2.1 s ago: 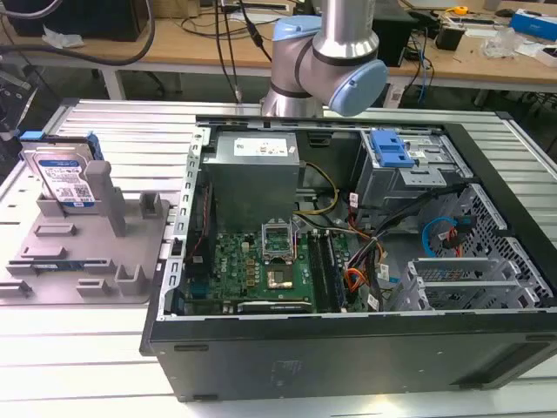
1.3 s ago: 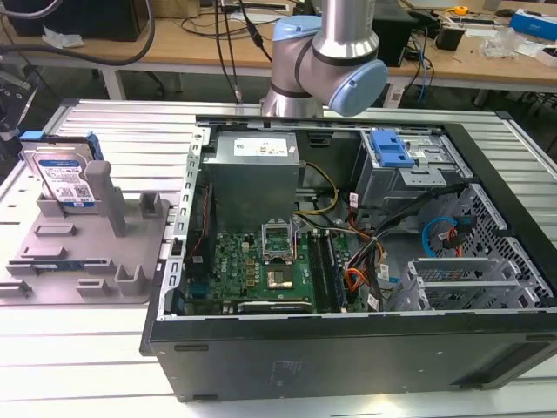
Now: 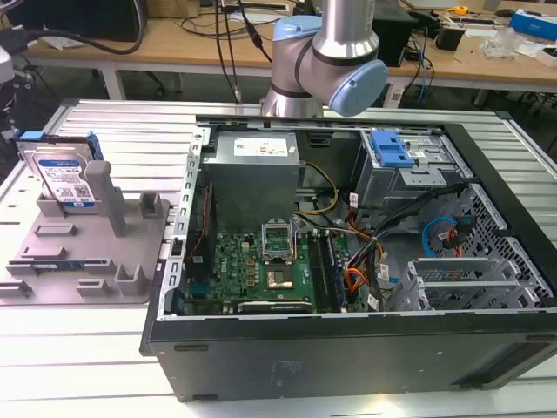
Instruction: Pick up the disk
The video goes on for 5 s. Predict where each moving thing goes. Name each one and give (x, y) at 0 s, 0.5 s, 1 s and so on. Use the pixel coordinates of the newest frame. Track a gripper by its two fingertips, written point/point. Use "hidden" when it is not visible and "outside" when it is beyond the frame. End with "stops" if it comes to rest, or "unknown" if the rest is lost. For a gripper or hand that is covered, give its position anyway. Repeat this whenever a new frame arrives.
black robot gripper: (17, 158)/(26, 138) (18, 158)/(27, 138) (20, 158)/(27, 138) (22, 159)/(28, 138) (23, 157)/(26, 139) (24, 156)/(25, 140) (25, 155)/(23, 140) (26, 154)/(21, 141) (22, 158)/(23, 142) (17, 164)/(25, 144) (11, 170)/(28, 145)

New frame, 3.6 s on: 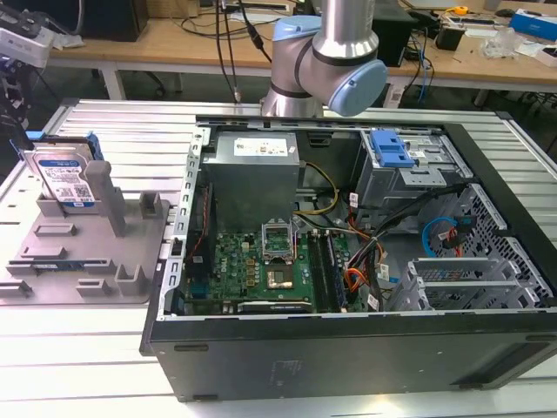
black robot gripper: (26, 153)/(21, 141) (21, 159)/(23, 143) (15, 165)/(26, 144) (10, 171)/(28, 145) (9, 170)/(31, 142) (15, 161)/(36, 131) (18, 149)/(38, 121) (19, 136)/(39, 110) (16, 136)/(35, 110) (13, 136)/(32, 110) (11, 136)/(30, 110)

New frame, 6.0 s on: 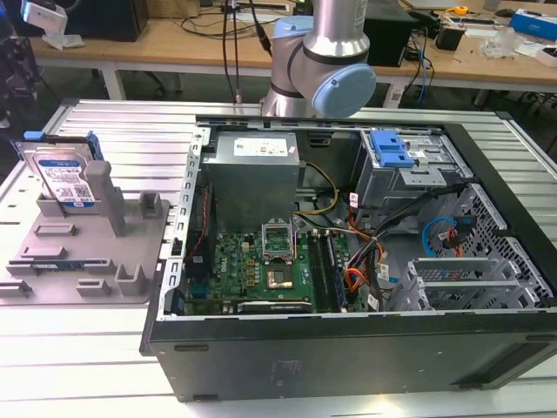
black robot gripper: (14, 141)/(32, 115) (17, 144)/(35, 118) (20, 146)/(37, 121) (21, 149)/(39, 124) (23, 152)/(40, 126) (24, 153)/(41, 129) (26, 155)/(42, 132) (27, 157)/(43, 135) (29, 158)/(43, 137) (31, 159)/(43, 140) (32, 161)/(43, 143)

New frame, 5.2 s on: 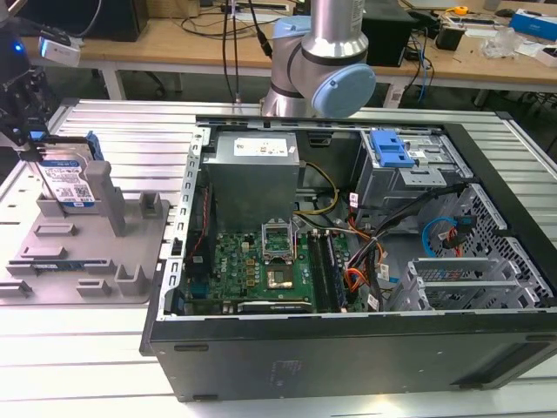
hard disk in blue caddy: (66, 174) (66, 174) (66, 174) (66, 174) (66, 174) (66, 174) (66, 174) (66, 173) (64, 169) (55, 152) (46, 132)
black robot gripper: (33, 161)/(44, 144) (35, 163)/(44, 146) (37, 164)/(44, 148) (38, 164)/(44, 150) (38, 164)/(44, 152) (39, 164)/(44, 153) (39, 164)/(44, 153) (39, 163)/(43, 152) (36, 158)/(40, 147) (23, 136)/(28, 125) (11, 111)/(15, 101)

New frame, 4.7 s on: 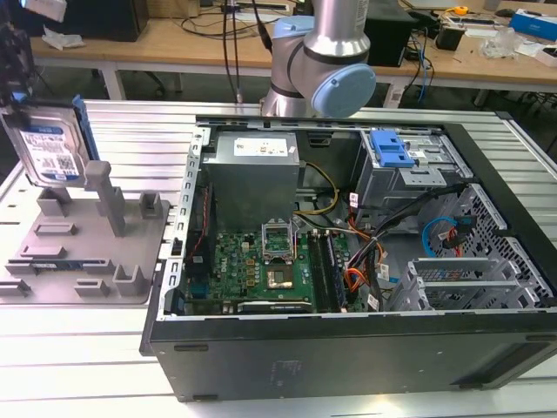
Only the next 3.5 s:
hard disk in blue caddy: (51, 145) (42, 124) (33, 103) (25, 82) (21, 73) (18, 65) (15, 58) (13, 54)
black robot gripper: (17, 127)/(23, 117) (7, 100)/(10, 91) (0, 74)/(2, 65) (0, 49)/(0, 40) (0, 37)/(0, 28) (0, 28)/(0, 20) (0, 20)/(0, 11) (0, 15)/(0, 6)

